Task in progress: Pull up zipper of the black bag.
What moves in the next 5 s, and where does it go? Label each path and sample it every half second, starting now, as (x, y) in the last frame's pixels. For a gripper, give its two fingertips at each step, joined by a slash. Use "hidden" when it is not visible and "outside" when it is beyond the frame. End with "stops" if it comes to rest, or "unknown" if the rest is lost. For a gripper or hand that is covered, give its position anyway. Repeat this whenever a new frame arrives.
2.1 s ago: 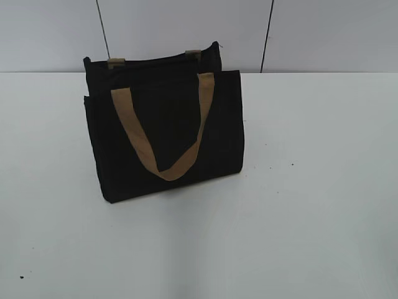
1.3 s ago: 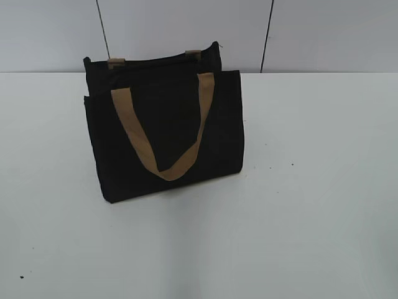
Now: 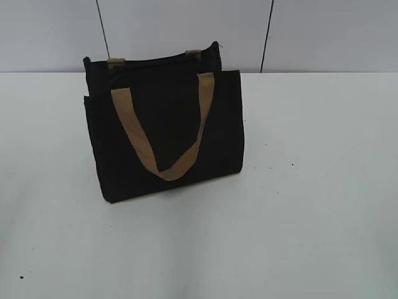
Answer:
robot's left gripper: outside (6, 91)/(33, 104) (34, 108)/(47, 122) (64, 112)/(74, 126) (103, 138)/(110, 152) (109, 140)/(115, 154) (110, 138)/(115, 151) (106, 123)/(111, 133) (107, 130)/(112, 138) (116, 138)/(120, 145) (115, 126)/(115, 127)

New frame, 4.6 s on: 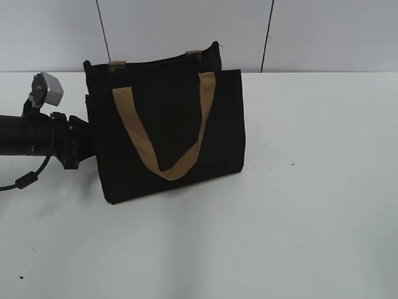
metal zipper pull with ring: hidden hidden hidden (76, 82) (78, 79) (81, 78) (84, 79) stops
robot's left gripper: (116, 139)/(119, 144) (114, 123)/(115, 125) (94, 100)/(94, 101) (98, 98)/(99, 99) (99, 99)/(99, 100) (98, 94)/(98, 96) (98, 94)/(98, 95) (98, 94)/(98, 95) (98, 93)/(99, 94) (98, 92)/(99, 93) (96, 96)/(97, 97)
robot's right gripper: outside outside outside (386, 15)/outside (164, 19)/(186, 14) (71, 42)/(97, 37) (73, 77)/(99, 71) (74, 87)/(99, 82) (77, 87)/(101, 81) (93, 91)/(93, 91) (93, 67)/(93, 67)

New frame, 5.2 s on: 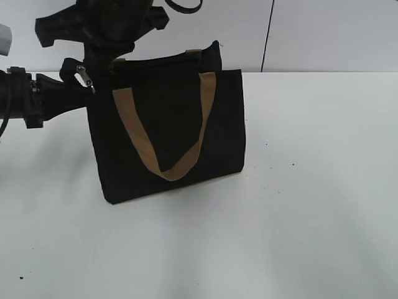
metal zipper pull with ring: (86, 79) (87, 81) (89, 82) (90, 83) (90, 83) (92, 84) (92, 81) (93, 79) (94, 76) (101, 74) (110, 69)
robot's left gripper: (96, 96)/(97, 97) (97, 89)/(98, 91) (97, 86)/(98, 87) (98, 85)/(98, 86) (98, 84)/(99, 85) (98, 84)/(99, 85) (98, 82)/(98, 83) (98, 81)/(98, 82) (97, 84)/(97, 85) (92, 92)/(93, 93) (90, 92)/(91, 93)
robot's right gripper: (94, 66)/(94, 66) (73, 74)/(97, 69) (75, 84)/(98, 80) (75, 91)/(98, 86) (80, 92)/(105, 87) (78, 89)/(103, 84) (81, 86)/(98, 83) (92, 83)/(93, 83) (100, 78)/(100, 78) (100, 66)/(100, 66) (123, 58)/(123, 58)

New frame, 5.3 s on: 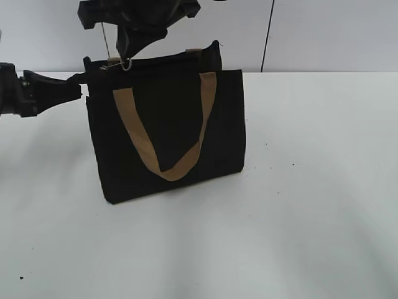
black tote bag with tan handles: (165, 125) (165, 124) (160, 120) (158, 119) (158, 120) (160, 123) stops
metal zipper pull with ring: (117, 65) (127, 60) (144, 59) (181, 52) (203, 53) (200, 64) stops
robot's left gripper: (80, 89)/(81, 90) (75, 93)/(76, 94) (44, 86)/(45, 86) (42, 83)/(42, 83) (42, 83)/(43, 83) (30, 73)/(39, 78) outside outside outside stops
robot's right gripper: (129, 55)/(129, 55) (144, 50)/(144, 50) (154, 48)/(154, 48) (201, 40)/(201, 40) (215, 42)/(215, 42) (189, 33)/(219, 23) (223, 10)/outside outside outside outside outside

